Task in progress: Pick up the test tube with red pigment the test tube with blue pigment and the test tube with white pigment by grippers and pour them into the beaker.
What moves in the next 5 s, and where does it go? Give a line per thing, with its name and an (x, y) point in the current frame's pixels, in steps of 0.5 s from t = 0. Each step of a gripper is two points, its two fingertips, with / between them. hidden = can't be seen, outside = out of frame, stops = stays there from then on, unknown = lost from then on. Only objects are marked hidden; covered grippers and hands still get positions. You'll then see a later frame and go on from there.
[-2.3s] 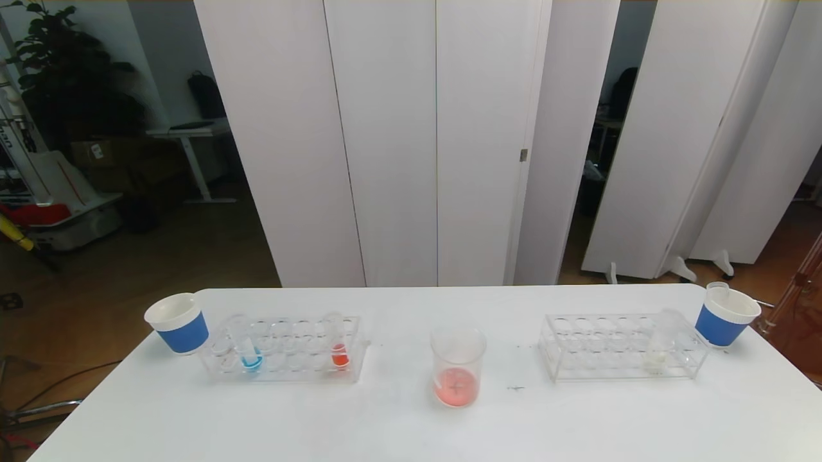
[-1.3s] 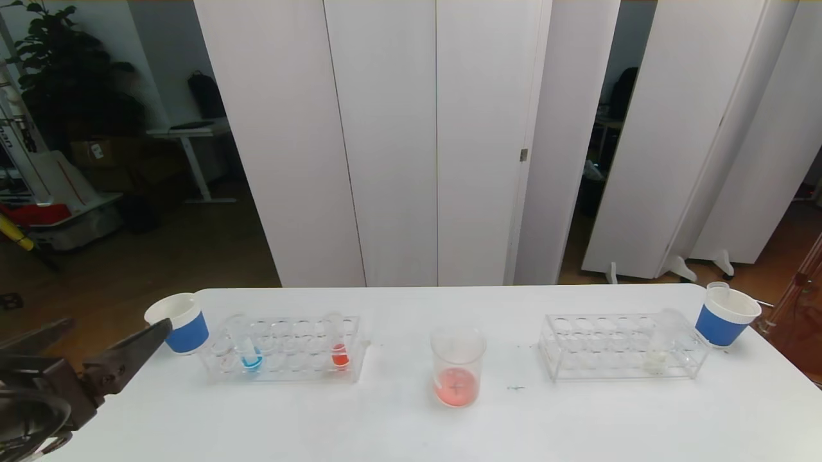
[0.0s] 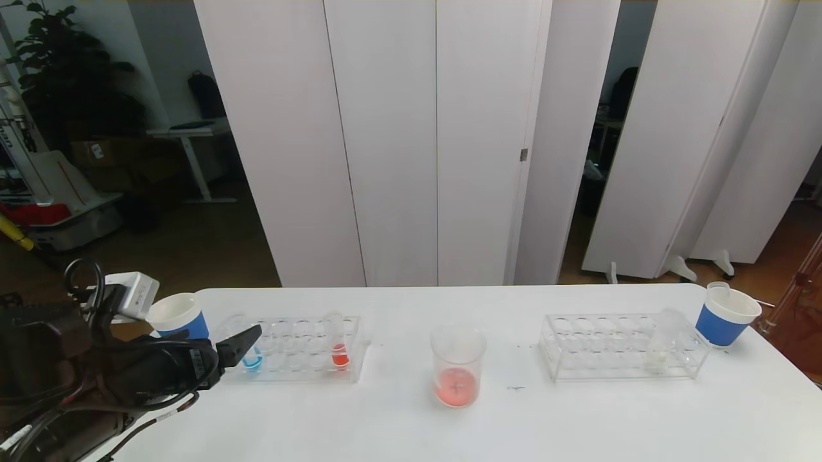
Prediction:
test tube with blue pigment: (245, 345) (245, 345) (245, 345) (245, 345) (245, 345) (245, 345) (244, 345) (241, 341) (235, 329) (227, 313) (231, 299)
robot's left gripper: (189, 333)/(256, 328) (198, 335)/(260, 325) (202, 335)/(262, 325) (206, 333)/(265, 322) (208, 334)/(267, 323) (233, 328)/(251, 324) (233, 331)/(251, 327) (232, 329)/(250, 325) (228, 312)/(247, 309) (222, 300)/(242, 297) (215, 277)/(236, 276)

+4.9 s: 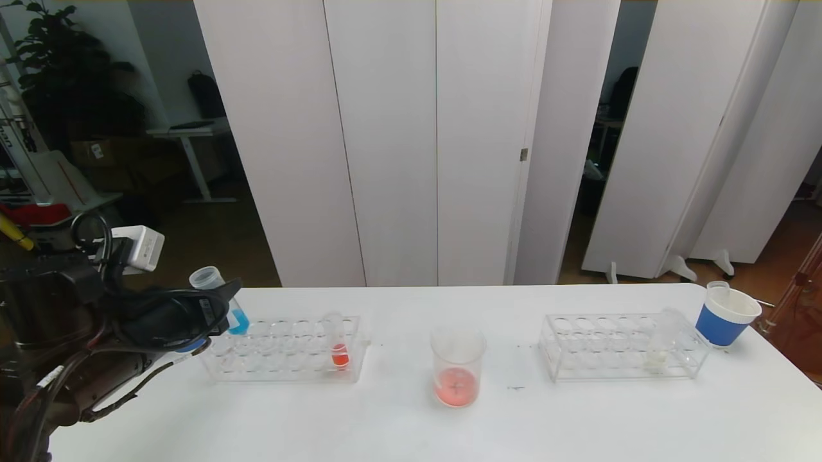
test tube with blue pigment: (221, 302) (258, 294) (296, 286) (337, 284) (381, 287) (405, 290) (423, 290) (423, 286) (425, 283) (432, 285) (430, 287)
robot's left gripper: (217, 284)/(238, 283) (229, 260)/(250, 261) (292, 245)/(313, 253) (343, 257)/(364, 268) (384, 261)/(404, 275) (416, 265)/(434, 280) (440, 270)/(455, 289) (435, 267)/(447, 286) (434, 265)/(444, 284) (445, 269)/(452, 288) (444, 273)/(449, 292)

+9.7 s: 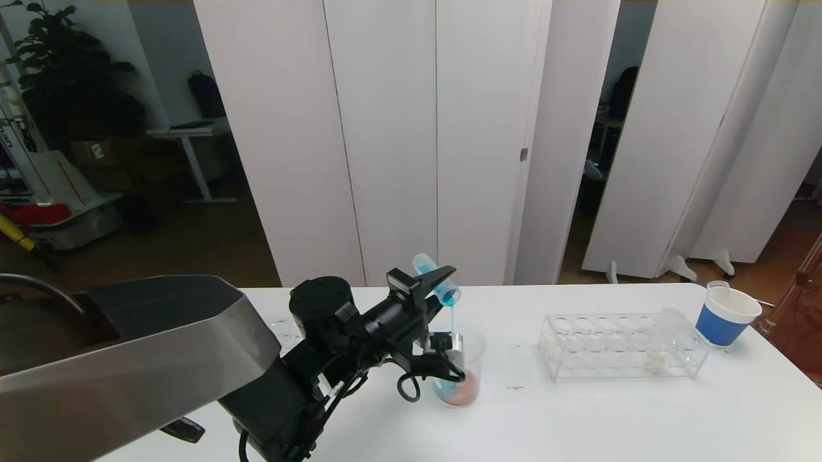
test tube with blue pigment: (437, 281) (439, 281) (439, 281) (440, 281) (441, 279) (441, 276) (441, 272) (439, 267) (439, 266) (429, 255) (415, 246)
robot's left gripper: (452, 269)/(453, 285) (455, 271)/(456, 287) (455, 271)/(456, 287) (455, 271)/(456, 288) (457, 268)/(458, 284) (457, 264)/(458, 280) (456, 262)/(457, 278) (456, 258)/(457, 274) (456, 256)/(457, 272) (443, 241)/(447, 259) (423, 225)/(434, 242)

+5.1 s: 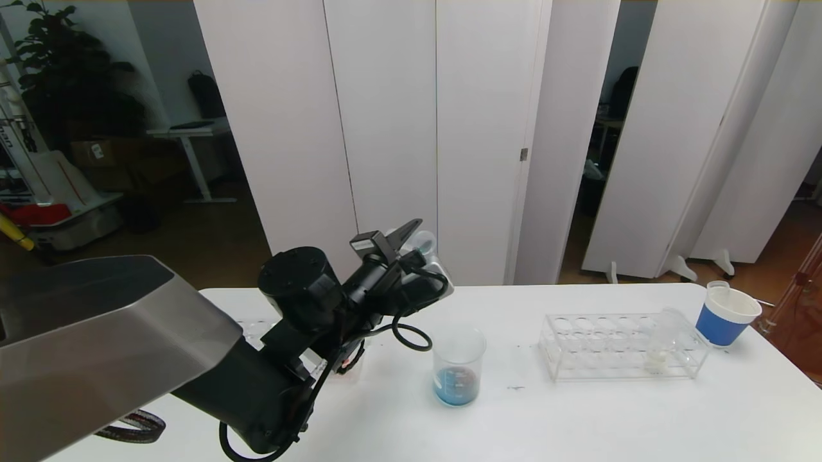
test tube with blue pigment: (414, 245) (399, 245) hidden (345, 234) (295, 228) hidden hidden hidden hidden hidden hidden
robot's left gripper: (420, 223)/(431, 241) (394, 221)/(409, 237) (358, 206)/(378, 218) (344, 215)/(367, 222) (294, 213)/(320, 216) (199, 206)/(226, 206) (138, 188)/(166, 184) (148, 232)/(172, 228) (153, 261)/(175, 257) (158, 279)/(180, 275) (162, 289)/(184, 284)

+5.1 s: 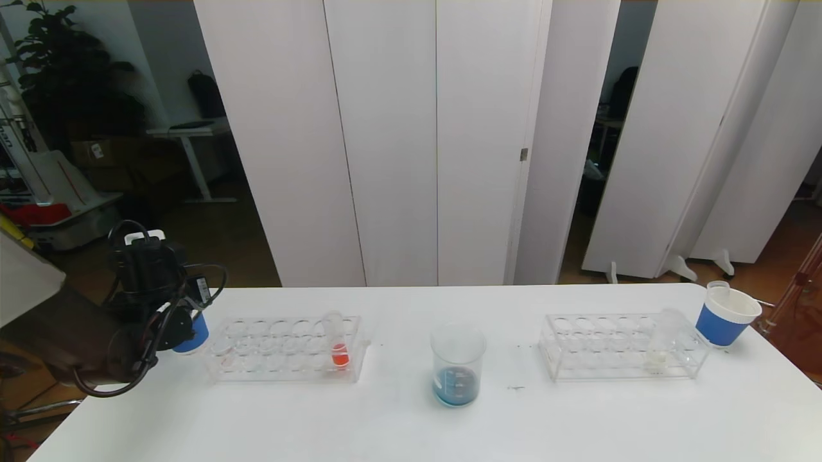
robot's left gripper: (162, 289)/(183, 283) (145, 295)/(195, 283) (132, 296)/(201, 279) (119, 278)/(196, 265) (55, 261)/(153, 250) outside/(36, 308) outside outside outside outside outside

